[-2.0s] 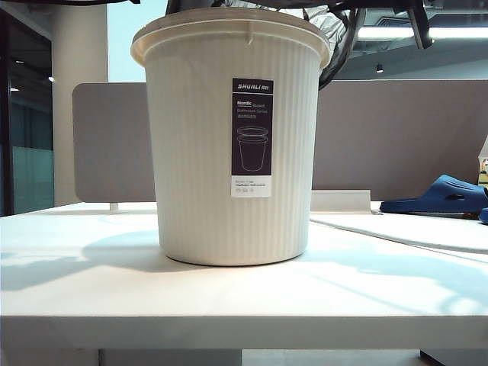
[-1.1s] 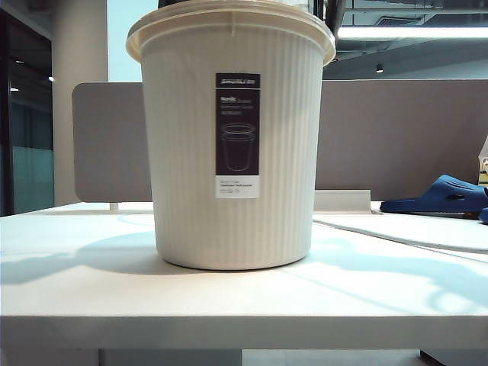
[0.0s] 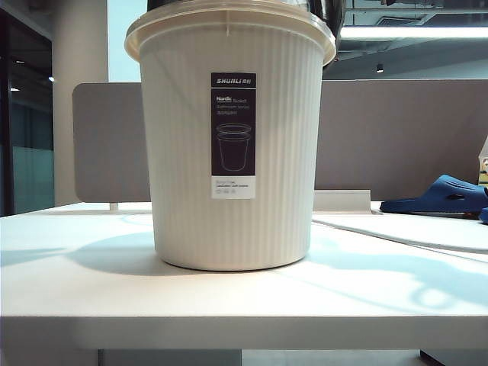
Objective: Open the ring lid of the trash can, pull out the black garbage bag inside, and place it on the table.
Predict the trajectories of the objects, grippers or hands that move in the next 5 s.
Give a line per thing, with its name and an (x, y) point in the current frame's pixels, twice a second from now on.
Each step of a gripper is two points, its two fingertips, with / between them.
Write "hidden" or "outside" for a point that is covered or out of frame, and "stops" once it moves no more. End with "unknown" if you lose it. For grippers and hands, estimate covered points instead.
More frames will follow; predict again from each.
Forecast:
black garbage bag: (238, 93) (238, 93) (238, 93) (238, 93) (238, 90) (238, 80) (237, 67) (236, 49) (238, 27) (242, 0) (252, 0)

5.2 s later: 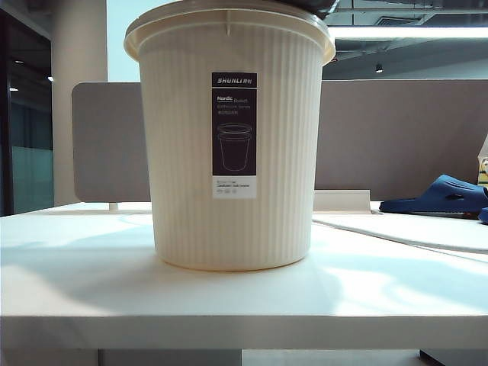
black garbage bag: (255, 0) (284, 0) (305, 0) (314, 0) (321, 0) (349, 0) (382, 0) (392, 0) (399, 0) (423, 0) (477, 0)

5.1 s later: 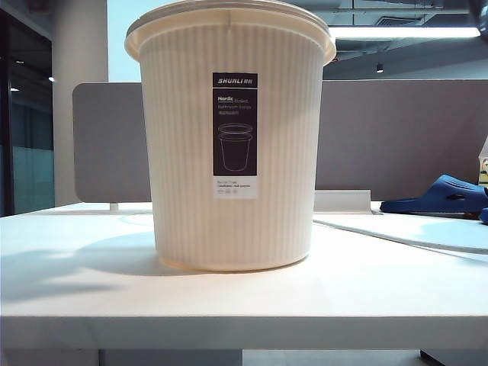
black garbage bag: (486, 0) (466, 22) (474, 53) (464, 73) (431, 83) (419, 86) (419, 98) (418, 114) (418, 124) (426, 125) (432, 126)

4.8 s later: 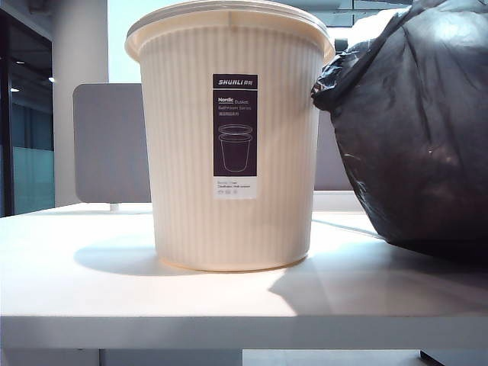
black garbage bag: (431, 126) (434, 126) (438, 126) (441, 128) stops
left gripper: outside outside outside outside outside outside outside (52, 58)/(55, 66) (56, 78)/(59, 85) (60, 99)/(63, 106) (60, 111)/(63, 117)

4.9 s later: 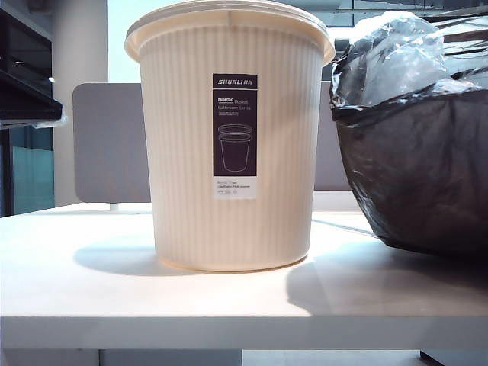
left gripper: (60, 111)/(63, 117) (60, 111)/(63, 117) (60, 111)/(63, 117) (60, 111)/(63, 117) (60, 111)/(63, 117) (59, 117)/(63, 124) (59, 123)/(62, 131) (59, 130)/(62, 137) (60, 127)/(64, 135) (63, 112)/(67, 120) (65, 104)/(69, 113)

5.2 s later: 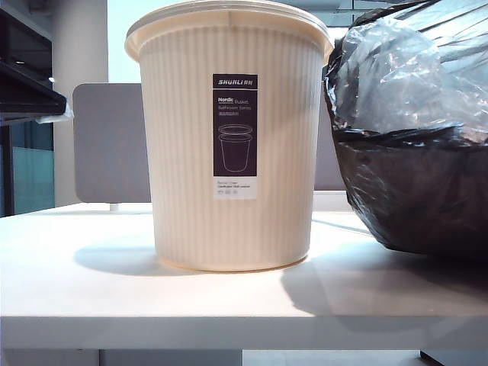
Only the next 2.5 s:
left gripper: (65, 104)/(69, 113) (55, 109)/(58, 116) (57, 135)/(59, 142) (56, 141)/(59, 148) outside outside

